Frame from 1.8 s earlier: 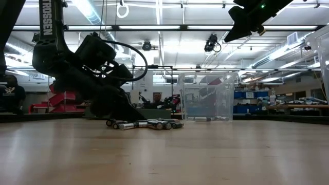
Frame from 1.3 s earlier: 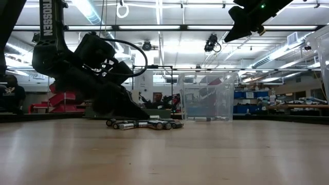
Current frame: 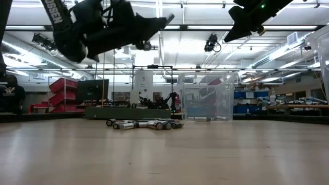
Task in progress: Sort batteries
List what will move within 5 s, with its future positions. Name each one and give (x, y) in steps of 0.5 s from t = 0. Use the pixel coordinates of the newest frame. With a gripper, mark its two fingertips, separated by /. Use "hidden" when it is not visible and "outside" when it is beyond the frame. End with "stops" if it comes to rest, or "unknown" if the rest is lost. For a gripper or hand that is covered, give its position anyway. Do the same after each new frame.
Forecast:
silver battery: (168, 20) (184, 35) (195, 51) (196, 62) (196, 70) (196, 70) (198, 85) (200, 118) stops
robot's left gripper: (166, 20)/(166, 19) (186, 37)/(186, 36) (191, 54)/(191, 53) (195, 68)/(195, 68) (193, 71)/(193, 71) (193, 71)/(193, 70) (193, 71)/(194, 70) (189, 46)/(190, 44) (166, 41)/(165, 39) (129, 66)/(124, 65) (124, 90)/(122, 90)

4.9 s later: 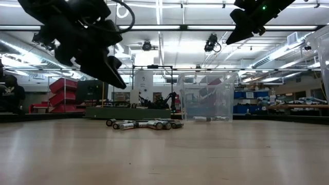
silver battery: (131, 122) (131, 122) (131, 122) (130, 122) (130, 122) (130, 122) (131, 119) (135, 113) (138, 107) (149, 57) (165, 27)
robot's left gripper: (124, 88)/(121, 86) (129, 92)/(125, 94) (131, 104)/(126, 105) (129, 106)/(124, 107) (127, 118)/(123, 119) (129, 126)/(125, 127) (127, 127)/(126, 128) (131, 123)/(131, 123) (136, 107)/(136, 107) (148, 52)/(147, 52) (163, 21)/(163, 21)

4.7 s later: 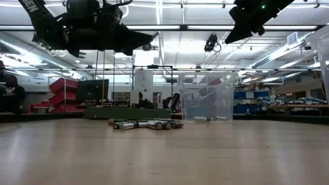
silver battery: (153, 38) (173, 19) (189, 42) (191, 68) (190, 73) (197, 108) (197, 119) stops
robot's left gripper: (153, 38)/(152, 37) (170, 16)/(171, 16) (191, 42)/(191, 41) (188, 73)/(189, 73) (187, 74)/(188, 73) (188, 73)/(190, 72) (178, 43)/(178, 40) (132, 84)/(129, 82) (136, 85)/(134, 85) (140, 81)/(138, 80) (129, 98)/(127, 98)
robot's right gripper: (226, 42)/(226, 42) (226, 42)/(226, 42) (234, 40)/(234, 40) (240, 45)/(241, 45) (240, 45)/(240, 45) (240, 45)/(240, 45) (238, 54)/(238, 54) (228, 40)/(228, 40) (224, 26)/(224, 26) (225, 22)/(225, 22) (225, 22)/(225, 22)

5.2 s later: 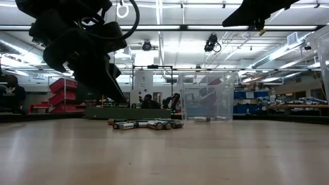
black and copper battery: (121, 125) (121, 125) (121, 125) (121, 125) (121, 125) (121, 125) (121, 125) (121, 125) (120, 125) (115, 126) (111, 126)
black and copper battery: (123, 123) (123, 123) (123, 123) (123, 123) (123, 123) (123, 123) (123, 123) (123, 123) (122, 123) (117, 124) (110, 124)
robot's left gripper: (123, 101)/(121, 100) (123, 107)/(121, 106) (126, 112)/(125, 111) (128, 112)/(126, 112) (126, 116)/(125, 116) (128, 116)/(127, 116) (128, 117)/(128, 116) (129, 117)/(129, 116) (129, 117)/(130, 116) (129, 117)/(129, 117) (130, 126)/(130, 126)

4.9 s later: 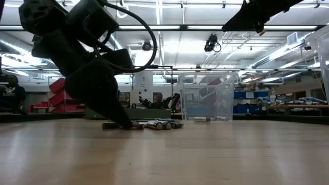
silver battery: (132, 127) (131, 127) (132, 126) (132, 126) (133, 126) (135, 126) (137, 126) (136, 125) (150, 53) (173, 34) (183, 55)
black and copper battery: (113, 124) (98, 124) (88, 123) (82, 122) (78, 122) stops
robot's left gripper: (130, 126)/(129, 126) (129, 127)/(129, 127) (131, 124)/(131, 124) (134, 89)/(134, 89) (132, 118)/(128, 119) (127, 130)/(125, 131) (125, 131)/(125, 132) (127, 123)/(126, 123) (143, 54)/(143, 54) (169, 36)/(169, 36) (188, 64)/(188, 64)

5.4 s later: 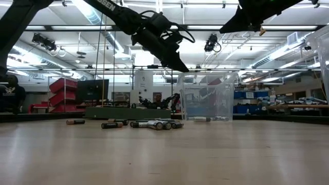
silver battery: (191, 71) (200, 119) stops
robot's left gripper: (187, 71)/(188, 71) (185, 59)/(185, 58) (167, 51)/(166, 49) (130, 73)/(127, 71) (132, 91)/(128, 89) (144, 83)/(141, 81) (150, 75)/(148, 73) (151, 70)/(148, 67) (134, 92)/(131, 90) (140, 111)/(135, 112) (141, 120)/(138, 122)
robot's right gripper: (221, 32)/(221, 32) (221, 33)/(221, 33) (222, 35)/(222, 35) (222, 36)/(222, 36) (222, 36)/(222, 36) (222, 35)/(222, 35) (221, 34)/(221, 34) (221, 34)/(222, 35) (221, 34)/(222, 34) (219, 29)/(219, 29) (217, 23)/(217, 23)

